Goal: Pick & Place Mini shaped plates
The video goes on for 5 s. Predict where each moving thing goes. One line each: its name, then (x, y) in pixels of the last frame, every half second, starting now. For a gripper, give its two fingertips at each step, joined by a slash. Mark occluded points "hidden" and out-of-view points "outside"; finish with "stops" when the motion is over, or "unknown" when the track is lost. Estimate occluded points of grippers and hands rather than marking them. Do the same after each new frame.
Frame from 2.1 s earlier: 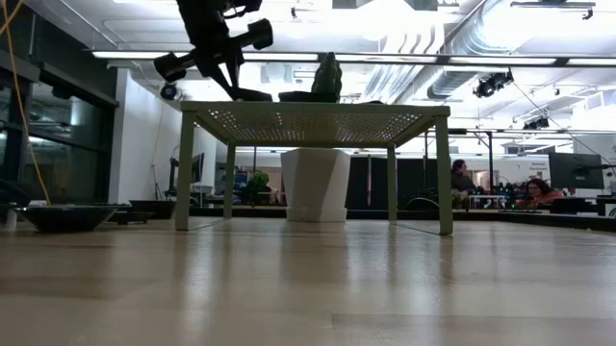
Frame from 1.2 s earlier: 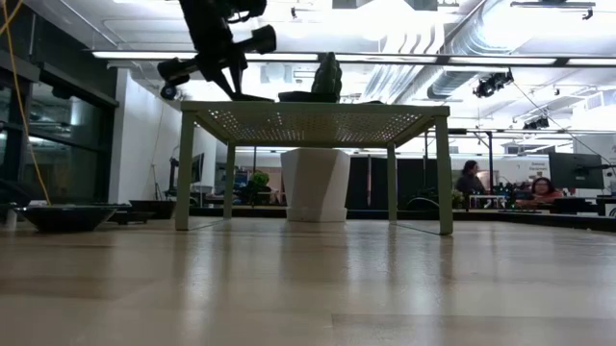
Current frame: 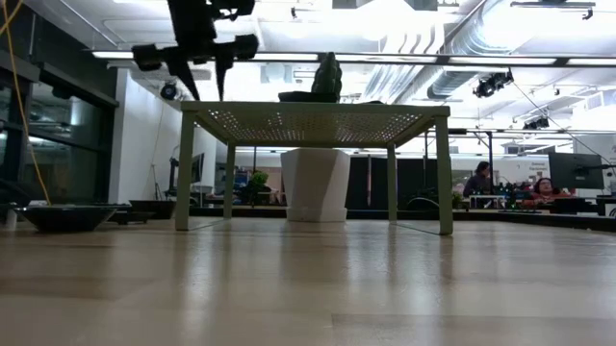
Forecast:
robot's left gripper: (220, 103)/(201, 106) (166, 87)/(146, 79) (115, 135)/(100, 125) (77, 178)/(76, 171) (77, 191)/(81, 186) (72, 202)/(75, 198) (73, 211)/(76, 207) (72, 210)/(73, 207) (76, 209)/(77, 205) (75, 209)/(76, 206) (67, 217)/(68, 214)

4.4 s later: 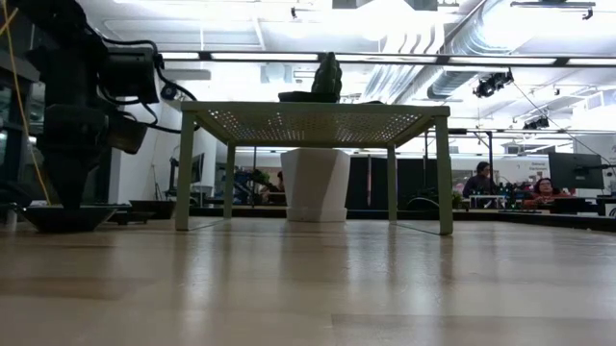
black leaf-shaped plate: (66, 218) (66, 215) (66, 212) (66, 209) (128, 113) (189, 47) (220, 19) (223, 14) (221, 17) stops
robot's left gripper: (76, 209)/(77, 206) (64, 218)/(65, 215) (67, 215)/(67, 214) (81, 196)/(81, 196) (120, 104)/(120, 104) (185, 42)/(185, 42) outside outside stops
robot's right gripper: outside outside outside outside outside outside outside outside outside/(267, 1) (237, 1)/(259, 8) (245, 4)/(249, 5)

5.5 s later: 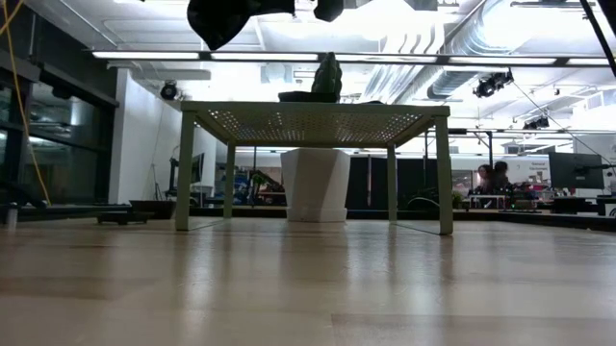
black leaf-shaped plate: (218, 16) (222, 14) (248, 1) hidden hidden hidden (364, 91) (365, 95) (368, 99) (372, 103) (375, 105)
robot's left gripper: outside outside outside (154, 5)/(150, 2) (152, 9)/(147, 8) (151, 11)/(147, 8) (148, 19)/(144, 15) (145, 24)/(143, 21) stops
robot's right gripper: (246, 7)/(247, 7) (249, 8)/(249, 8) outside outside (379, 23)/(379, 23) (384, 64)/(385, 64) (380, 90)/(380, 90) (380, 95)/(380, 95) (383, 99)/(383, 99) (379, 110)/(379, 110) (392, 112)/(392, 112)

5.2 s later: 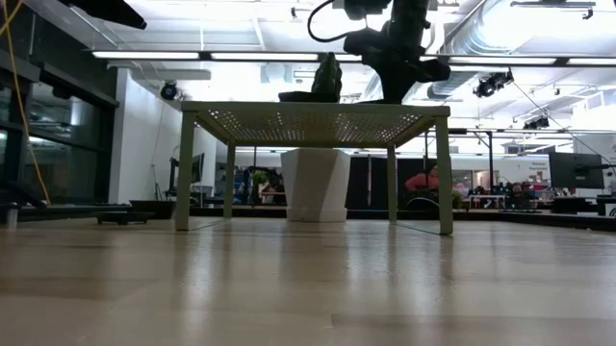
robot's left gripper: (145, 24)/(143, 21) (145, 24)/(143, 21) (145, 24)/(143, 21) (121, 56)/(122, 49) (85, 95)/(88, 83) (111, 130)/(112, 103) (146, 129)/(147, 103) (140, 158)/(147, 138) (122, 197)/(133, 186) (113, 187)/(124, 185) (98, 207)/(109, 207)
robot's right gripper: (392, 112)/(392, 112) (388, 111)/(395, 113) (388, 98)/(398, 102) (405, 38)/(415, 44) (418, 0)/(427, 9) stops

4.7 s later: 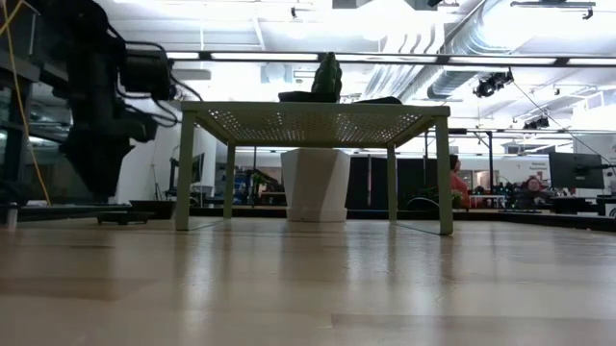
black footed square plate: (125, 217) (125, 217) (125, 217) (125, 217) (125, 217) (124, 216) (127, 204) (147, 167) (177, 116) (210, 84) (239, 86)
robot's left gripper: (102, 195)/(113, 193) (111, 210)/(122, 209) (105, 216)/(116, 216) (106, 216)/(114, 216) (106, 216)/(111, 216) (107, 216)/(109, 216) (108, 203)/(108, 203) (133, 156)/(133, 156) (165, 92)/(165, 92) (199, 72)/(199, 72) (224, 86)/(224, 86)

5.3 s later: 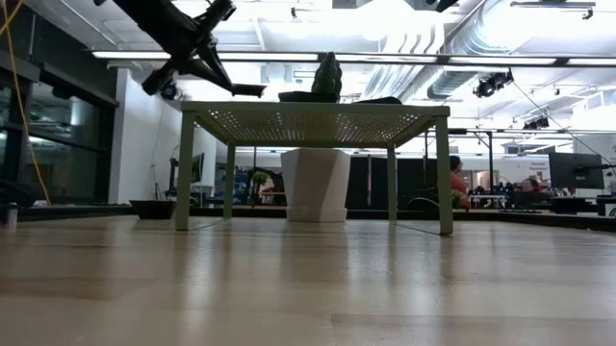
black footed square plate: (247, 90) (253, 99) (252, 100) (249, 100) stops
robot's left gripper: (232, 86)/(232, 86) (238, 96)/(238, 96) (238, 103)/(240, 100) (236, 102)/(242, 95) (227, 90)/(233, 84) (199, 81)/(203, 77) (174, 116)/(175, 115) (170, 149)/(167, 151) (167, 176)/(158, 181) (161, 184)/(153, 185) (154, 185)/(145, 186)
robot's right gripper: (430, 5)/(438, 12) (434, 6)/(443, 13) (435, 2)/(443, 9) (436, 2)/(444, 9) (437, 3)/(445, 9) (449, 7)/(457, 13) outside outside outside stops

